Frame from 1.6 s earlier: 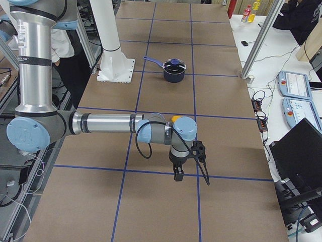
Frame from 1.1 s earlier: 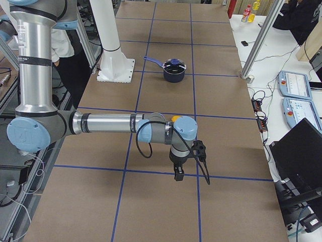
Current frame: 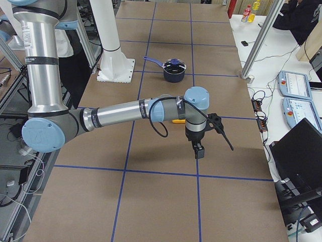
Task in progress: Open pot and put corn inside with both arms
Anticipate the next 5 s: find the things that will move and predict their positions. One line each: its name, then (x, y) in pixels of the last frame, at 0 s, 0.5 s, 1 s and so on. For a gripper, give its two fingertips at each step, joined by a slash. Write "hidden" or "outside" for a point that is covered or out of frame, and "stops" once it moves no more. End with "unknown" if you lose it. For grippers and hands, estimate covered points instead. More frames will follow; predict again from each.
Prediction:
robot's left gripper: outside outside outside/(192, 2) (194, 24)/(192, 27) (186, 41)/(186, 46) (182, 54)/(182, 60) (180, 57)/(181, 64) (177, 59)/(177, 66) (175, 60)/(175, 67) stops
robot's right gripper: (190, 141)/(197, 157) (197, 134)/(204, 149) (198, 130)/(206, 145) (198, 129)/(206, 144) (198, 129)/(206, 144) stops

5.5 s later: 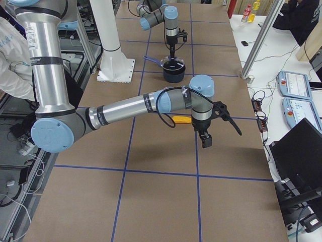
glass lid with blue knob: (173, 63) (173, 51) (174, 41) (174, 36) (171, 34) (167, 33) stops
robot's left gripper: (172, 57)/(172, 62) (171, 46)/(169, 50) (177, 36)/(174, 40) (174, 30)/(171, 33) (168, 28)/(165, 31) (167, 28)/(164, 31) (170, 25)/(165, 29) (179, 12)/(175, 16) outside/(178, 1) outside outside
robot's right gripper: (197, 131)/(205, 146) (197, 131)/(205, 146) (197, 131)/(205, 146) (197, 131)/(205, 146) (197, 132)/(204, 147) (196, 132)/(204, 147) (196, 131)/(204, 146) (196, 128)/(203, 143) (192, 115)/(197, 128) (184, 109)/(187, 122) (182, 110)/(184, 121)

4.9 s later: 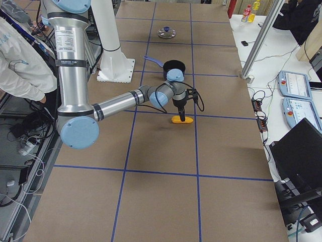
yellow corn cob: (182, 120) (182, 120) (182, 120) (182, 120) (182, 100) (183, 80) (182, 67) (177, 70) (173, 73) stops
robot's right gripper: (181, 110)/(183, 121) (184, 110)/(186, 120) (183, 112)/(184, 122) (183, 117)/(184, 125) (184, 107)/(185, 112) (189, 79)/(189, 83) (183, 64)/(182, 68) (179, 64)/(178, 68) (180, 60)/(178, 68) (191, 66)/(191, 74) (204, 89)/(208, 99)

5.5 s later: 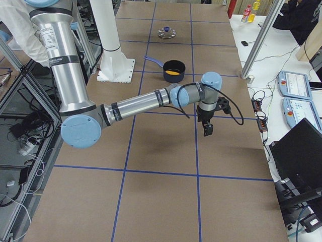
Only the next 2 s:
robot's right gripper: (199, 122)/(205, 135) (181, 152)/(185, 168) (172, 157)/(174, 175) (172, 157)/(174, 175) (171, 159)/(172, 177)

